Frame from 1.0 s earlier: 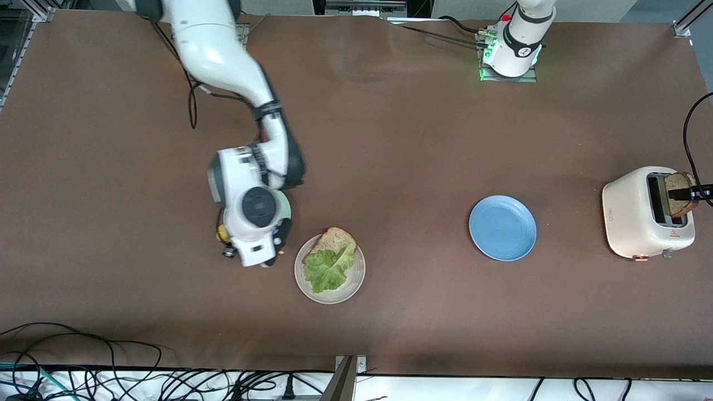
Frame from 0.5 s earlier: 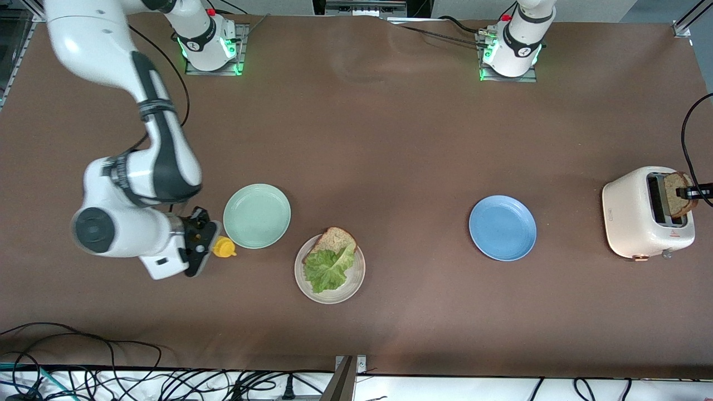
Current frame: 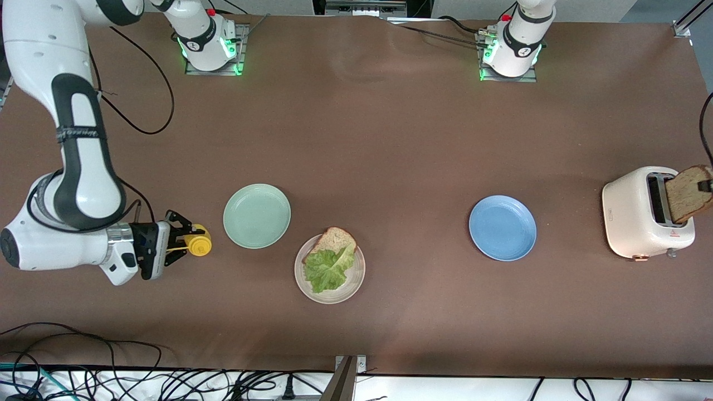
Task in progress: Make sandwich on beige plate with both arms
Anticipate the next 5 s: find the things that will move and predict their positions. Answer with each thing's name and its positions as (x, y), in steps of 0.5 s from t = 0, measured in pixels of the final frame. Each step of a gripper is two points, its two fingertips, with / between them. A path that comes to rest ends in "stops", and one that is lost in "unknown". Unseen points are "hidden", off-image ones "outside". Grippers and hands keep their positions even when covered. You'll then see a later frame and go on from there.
slice of bread: (690, 193) (636, 195) (582, 197) (526, 201) (454, 221) (382, 241) (331, 258) stops
robot's left gripper: (700, 186)/(705, 186) outside (638, 177)/(642, 176) (531, 195)/(534, 193) (419, 235)/(422, 233) (346, 243)/(348, 241) (334, 246)/(337, 244) (331, 247)/(333, 245) (333, 248)/(335, 246) (331, 252)/(339, 245) (330, 254)/(346, 243)
robot's right gripper: (201, 239)/(202, 232) (200, 237)/(199, 230) (206, 239)/(205, 232) (203, 236)/(202, 229) (203, 236)/(201, 227) (195, 246)/(191, 218) (166, 249)/(165, 220) (104, 245)/(106, 212) (79, 231)/(99, 200) (81, 204)/(119, 190) (85, 201)/(124, 192)

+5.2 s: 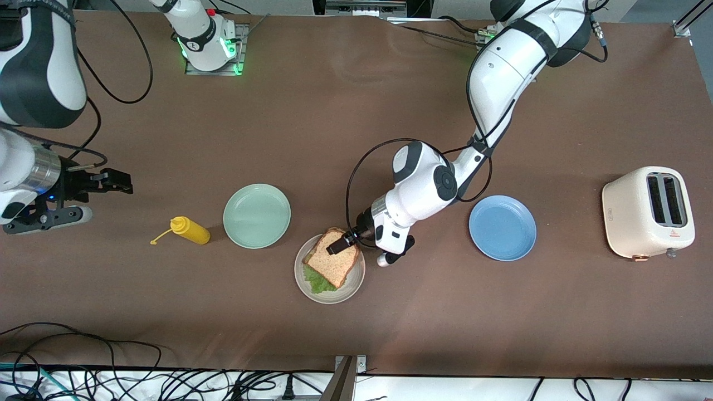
robot's left gripper: (328, 250)/(346, 238) (327, 241)/(349, 229) (328, 232)/(351, 220) (330, 223)/(354, 212) (340, 212)/(367, 202) (404, 229)/(433, 216) (518, 213)/(553, 201) (589, 215)/(629, 207) (600, 213)/(643, 209) stops
robot's right gripper: (88, 198)/(128, 190) (98, 178)/(138, 172) (79, 167)/(121, 162) (76, 166)/(118, 161) (67, 163)/(111, 158) (69, 161)/(112, 156) stops

